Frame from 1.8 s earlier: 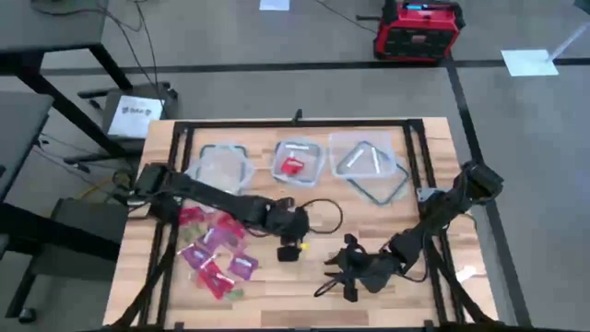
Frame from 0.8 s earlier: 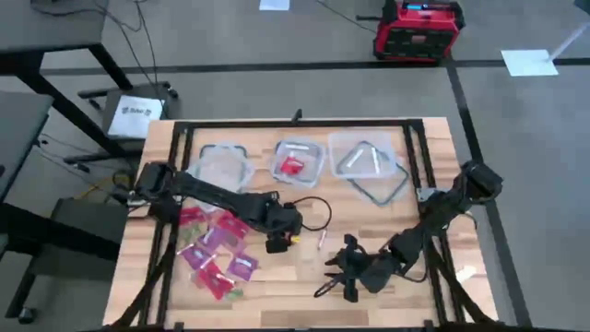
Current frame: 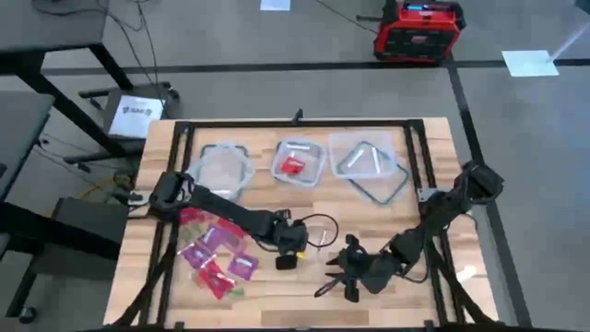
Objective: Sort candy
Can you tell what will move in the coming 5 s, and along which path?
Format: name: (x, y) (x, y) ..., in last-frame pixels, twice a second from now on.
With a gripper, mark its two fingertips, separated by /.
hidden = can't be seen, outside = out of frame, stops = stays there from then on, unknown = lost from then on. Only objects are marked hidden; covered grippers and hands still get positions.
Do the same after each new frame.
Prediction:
purple candy packet: (242, 266) (242, 266) (242, 266) (242, 266) hidden (254, 267) (274, 248) hidden hidden hidden (295, 158)
robot's left gripper: (283, 242)/(283, 243) (301, 166)/(301, 166) (294, 151)/(297, 157) (265, 221)/(267, 229) (244, 260)/(243, 269) (249, 259)/(247, 268) (266, 254)/(266, 255) (304, 174)/(304, 174) (298, 144)/(300, 149) (265, 177)/(269, 188) (210, 223)/(216, 233)

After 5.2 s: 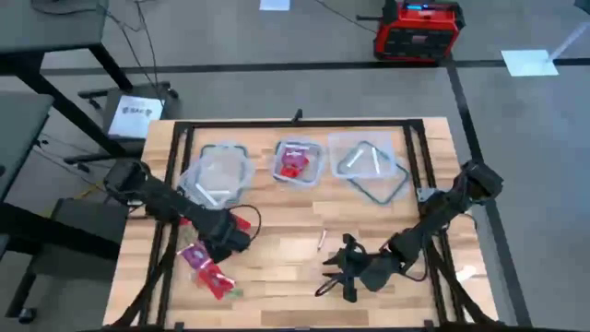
purple candy packet: hidden hidden hidden hidden (280, 234) (288, 241) (290, 240) (297, 238) (305, 234) (313, 231) hidden
robot's left gripper: (198, 229)/(204, 239) (203, 235)/(206, 241) (225, 243)/(225, 243) (289, 246)/(289, 247) (286, 237)/(286, 238) (278, 240)/(281, 245) (287, 237)/(287, 244) (291, 238)/(291, 244) (304, 234)/(304, 234) (303, 189)/(303, 189) (301, 205)/(301, 205)

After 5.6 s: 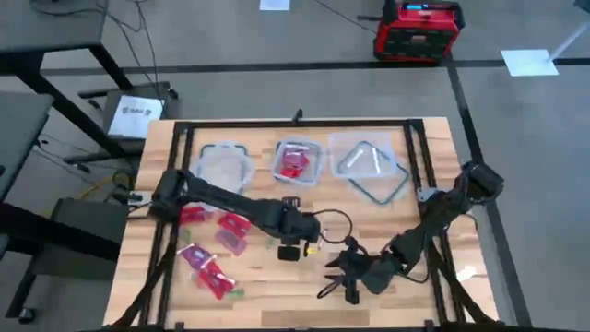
purple candy packet: (195, 255) (195, 255) (195, 255) (195, 255) (195, 255) (195, 255) (195, 255) hidden hidden hidden (299, 157)
robot's left gripper: (297, 224)/(297, 233) (295, 218)/(296, 225) (297, 190)/(297, 190) (294, 155)/(295, 157) (246, 196)/(248, 205) (220, 237)/(223, 246) (193, 243)/(198, 251) (190, 251)/(194, 258) (215, 252)/(215, 253) (282, 196)/(282, 196) (296, 144)/(298, 147)

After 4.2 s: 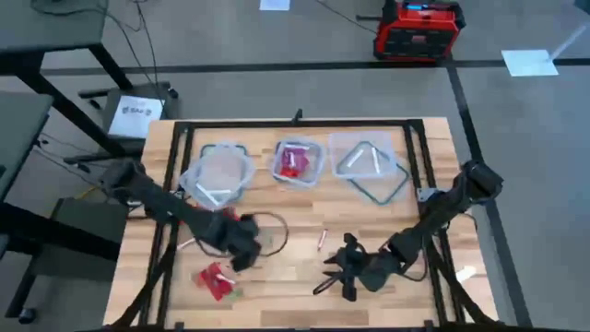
robot's left gripper: (243, 239)/(243, 239) (296, 168)/(297, 169) (294, 141)/(299, 148) (281, 184)/(284, 194) (264, 215)/(268, 225) (257, 202)/(263, 211) (268, 225)/(274, 233) (267, 235)/(274, 240) (268, 236)/(271, 240) (225, 178)/(225, 178) (200, 165)/(206, 170)
robot's right gripper: (323, 272)/(324, 263) (324, 272)/(325, 263) (325, 271)/(326, 262) (325, 271)/(326, 262) (318, 264)/(320, 255) (295, 244)/(295, 235) (311, 251)/(312, 241) (323, 258)/(324, 249) (323, 253)/(325, 244) stops

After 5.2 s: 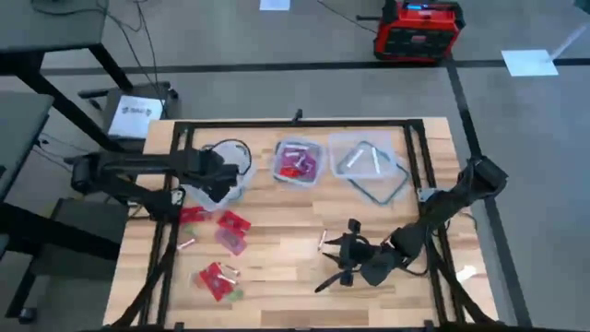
small pastel candy roll: (226, 279) (226, 279) hidden hidden hidden hidden hidden hidden hidden (267, 277) (267, 277)
small pastel candy roll: (230, 269) (230, 269) hidden hidden hidden hidden hidden hidden hidden (264, 266) (264, 266)
robot's left gripper: (199, 172)/(207, 179) (225, 198)/(231, 207) (241, 270)/(242, 282) (247, 282)/(247, 294) (243, 282)/(244, 295) (235, 289)/(236, 301) (232, 289)/(234, 301) (234, 288)/(235, 293) (254, 288)/(254, 288) (247, 208)/(247, 208) (263, 227)/(264, 228)

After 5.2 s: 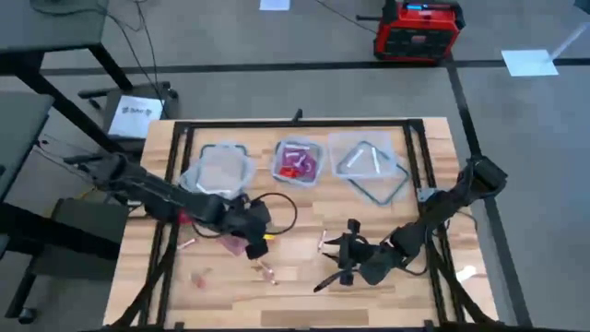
robot's left gripper: (264, 224)/(266, 229) (271, 226)/(273, 233) (277, 219)/(277, 226) (279, 224)/(279, 226) (258, 181)/(258, 181) (205, 168)/(209, 173) (218, 212)/(223, 220) (194, 239)/(195, 249) (189, 227)/(189, 237) (195, 234)/(194, 242) (223, 249)/(222, 257)

